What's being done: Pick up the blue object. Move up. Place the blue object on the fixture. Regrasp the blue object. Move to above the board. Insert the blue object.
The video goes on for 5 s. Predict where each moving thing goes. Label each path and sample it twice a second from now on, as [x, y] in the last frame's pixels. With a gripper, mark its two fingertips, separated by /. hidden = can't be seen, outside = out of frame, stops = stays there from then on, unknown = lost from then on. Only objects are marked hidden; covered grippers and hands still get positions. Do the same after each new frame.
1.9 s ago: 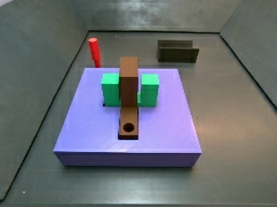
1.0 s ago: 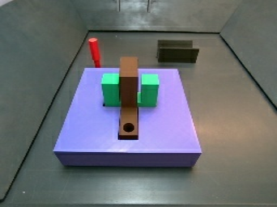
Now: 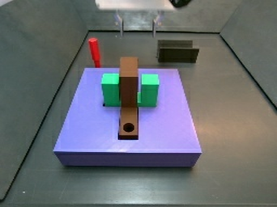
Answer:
blue peg: hidden hidden hidden hidden hidden hidden hidden hidden hidden [133, 53] [146, 43]
gripper: [153, 36]/[123, 36] [156, 54]/[126, 54] [154, 63]/[125, 63] [152, 71]/[123, 70] [151, 77]/[122, 76] [145, 77]/[127, 77] [141, 76]/[128, 75] [141, 76]/[128, 76] [140, 77]/[127, 76] [141, 62]/[127, 61] [154, 48]/[140, 49]

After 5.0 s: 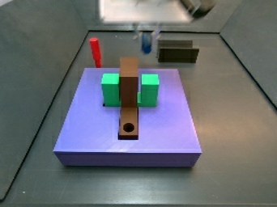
blue peg: [146, 43] [168, 28] [169, 22] [166, 28] [173, 36] [176, 38] [178, 41] [177, 43] stops
gripper: [154, 48]/[140, 49] [174, 30]/[159, 30] [177, 20]/[162, 21] [174, 27]/[160, 30] [180, 34]/[167, 36] [186, 37]/[173, 39] [184, 40]/[172, 42] [184, 42]/[171, 44] [185, 42]/[173, 43] [185, 43]/[172, 44] [193, 40]/[165, 44]

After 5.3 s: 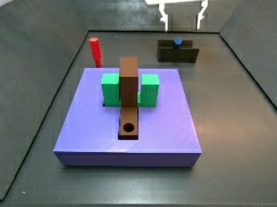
gripper: [197, 28]/[167, 30] [201, 16]/[171, 16] [205, 16]/[175, 14] [207, 16]/[177, 13] [203, 21]/[174, 18] [203, 25]/[174, 24] [197, 34]/[169, 35] [196, 33]/[168, 36] [193, 39]/[166, 42] [190, 41]/[164, 46] [184, 41]/[172, 43]

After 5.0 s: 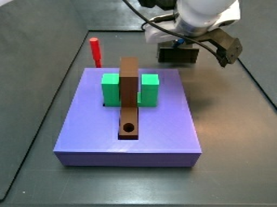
blue peg: [178, 43] [180, 41] [179, 42] hidden hidden hidden hidden hidden hidden [132, 14] [127, 51]
gripper: [184, 41]/[172, 43] [185, 39]/[173, 41] [184, 40]/[172, 42] [190, 12]/[177, 15] outside outside outside outside outside outside [129, 43]/[99, 44]

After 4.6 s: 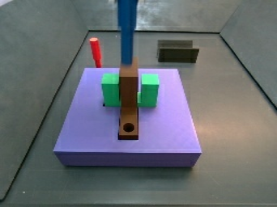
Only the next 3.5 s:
blue peg: [127, 29] [127, 57] [126, 80] [129, 90] [131, 100] [132, 108] [131, 111] [131, 113]
gripper: [144, 1]/[109, 0] [129, 49]/[99, 50] [145, 78]/[115, 80] [143, 91]/[116, 92] [142, 99]/[116, 99] [145, 106]/[120, 106] [144, 107]/[120, 107] [142, 114]/[118, 115]

